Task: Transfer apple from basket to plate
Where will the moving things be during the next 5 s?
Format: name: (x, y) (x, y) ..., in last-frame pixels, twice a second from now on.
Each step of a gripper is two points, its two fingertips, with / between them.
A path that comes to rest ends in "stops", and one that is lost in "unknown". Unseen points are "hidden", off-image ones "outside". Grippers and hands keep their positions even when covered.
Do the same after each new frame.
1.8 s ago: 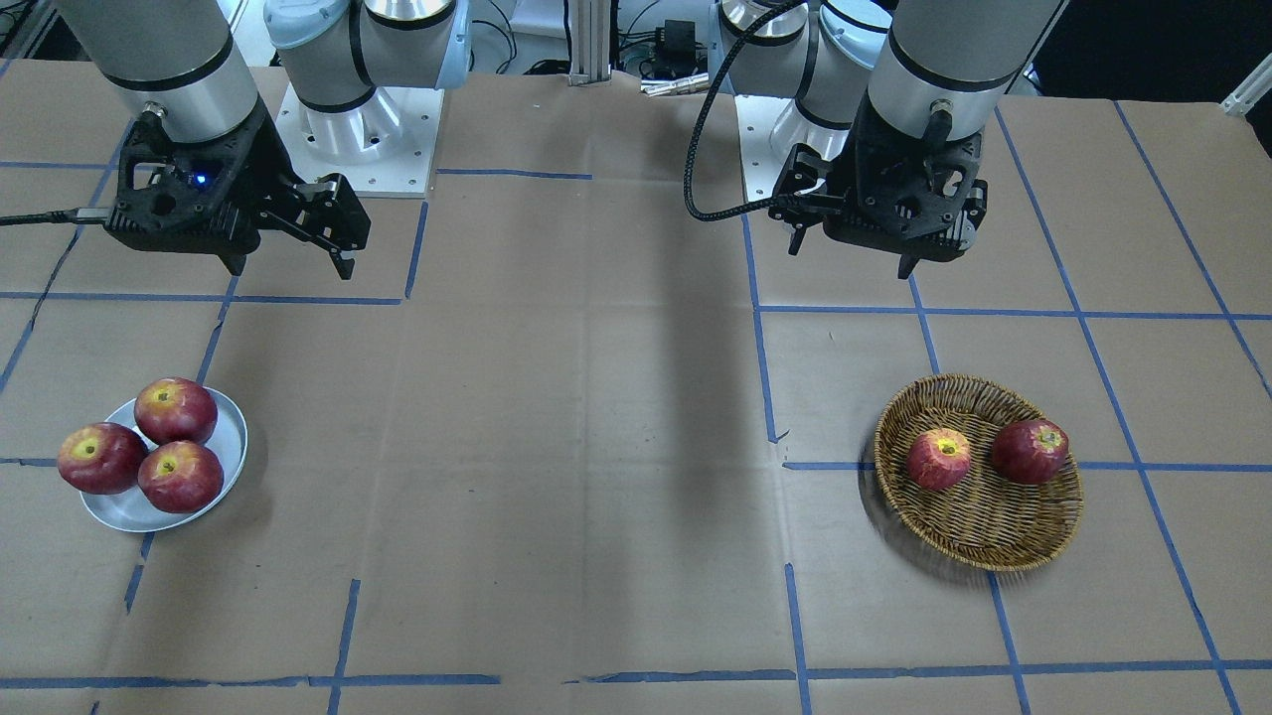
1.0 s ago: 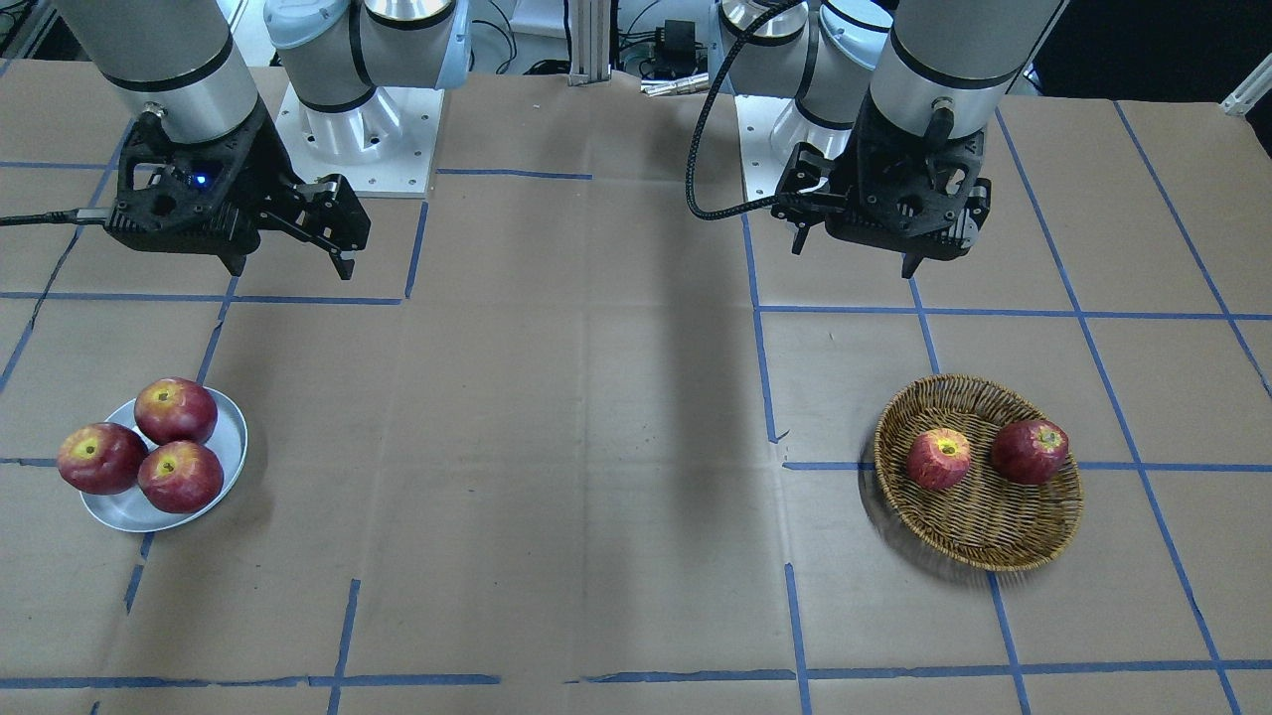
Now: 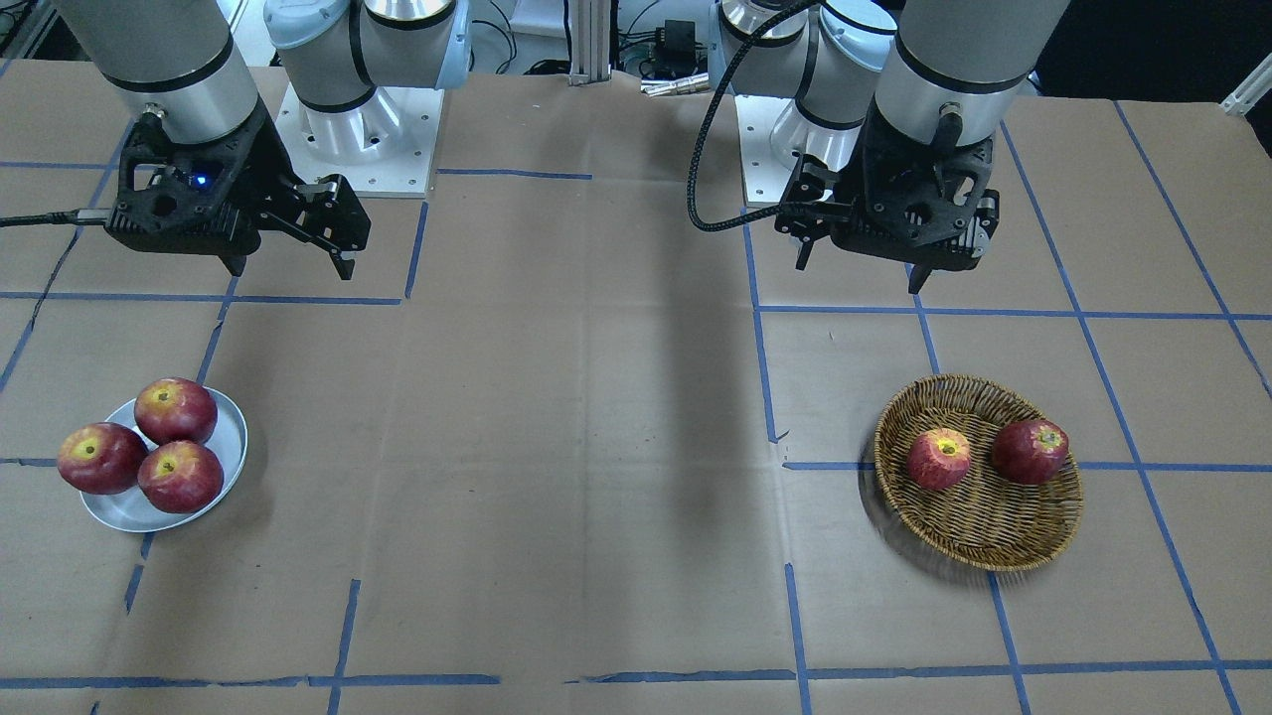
red-yellow apple: (940, 459) (940, 459) (940, 459) (940, 459) (940, 459) (940, 459) (940, 459) (795, 449) (640, 439) (618, 445) (597, 451)
robot's left gripper: (906, 286)/(805, 265) (900, 298)/(802, 278) (927, 372)/(843, 349) (975, 434)/(897, 407) (986, 464)/(913, 440) (979, 475)/(910, 452) (959, 472)/(911, 456) (870, 461)/(825, 448) (659, 448)/(616, 440) (608, 453)/(568, 444) (606, 462)/(567, 453)

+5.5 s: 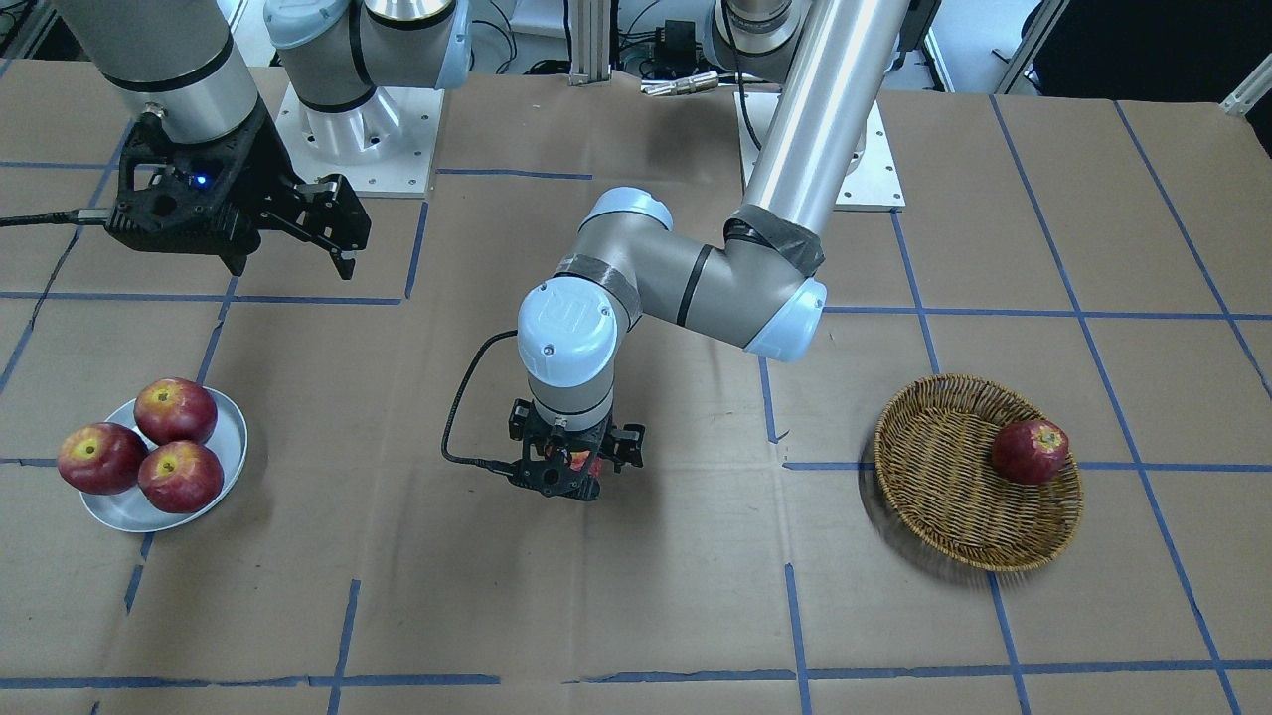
red-yellow apple: (574, 457) (574, 457) (574, 457) (574, 457) (574, 457) (574, 457) (574, 457) (574, 457) (574, 457) (562, 445) (540, 435)
robot's left gripper: (620, 461)/(554, 446) (692, 400)/(611, 384) (901, 244)/(805, 232) (942, 209)/(845, 201) (926, 203)/(829, 193) (913, 205)/(814, 194) stops
robot's right gripper: (346, 271)/(247, 267) (347, 271)/(247, 268) (344, 274)/(245, 269) (381, 279)/(282, 274) (526, 338)/(434, 333) (609, 404)/(528, 398) (611, 445)/(537, 439) (606, 458)/(534, 452) (608, 465)/(538, 459) (597, 469)/(551, 466) (575, 444)/(526, 439)

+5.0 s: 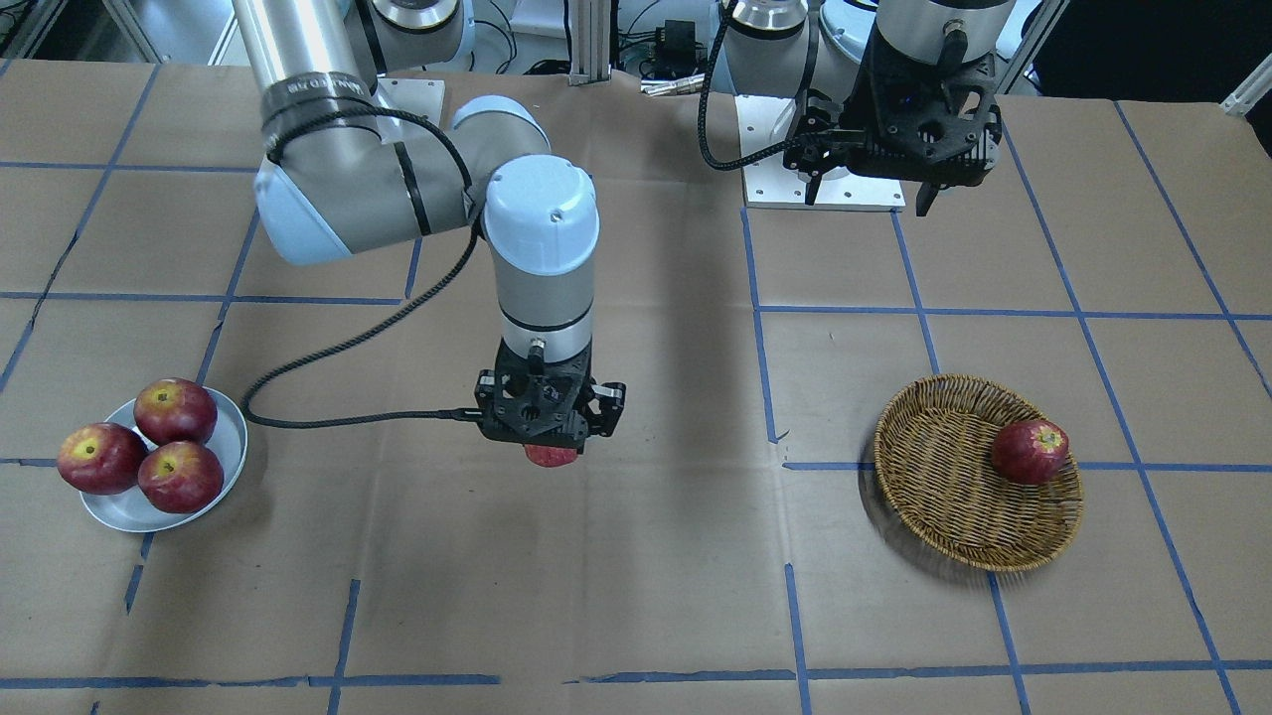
red-yellow apple: (551, 435) (389, 429) (228, 423) (67, 417) (95, 422) (109, 425) (121, 426) stops
robot's right gripper: (580, 447)/(532, 442) (414, 428)/(357, 424) (163, 433)/(99, 437) (103, 421)/(45, 430) (135, 426)/(82, 434) (147, 435)/(92, 444) (150, 431)/(63, 444) (146, 421)/(49, 434) (237, 333)/(139, 338) (334, 263)/(237, 262) (341, 241)/(244, 240)

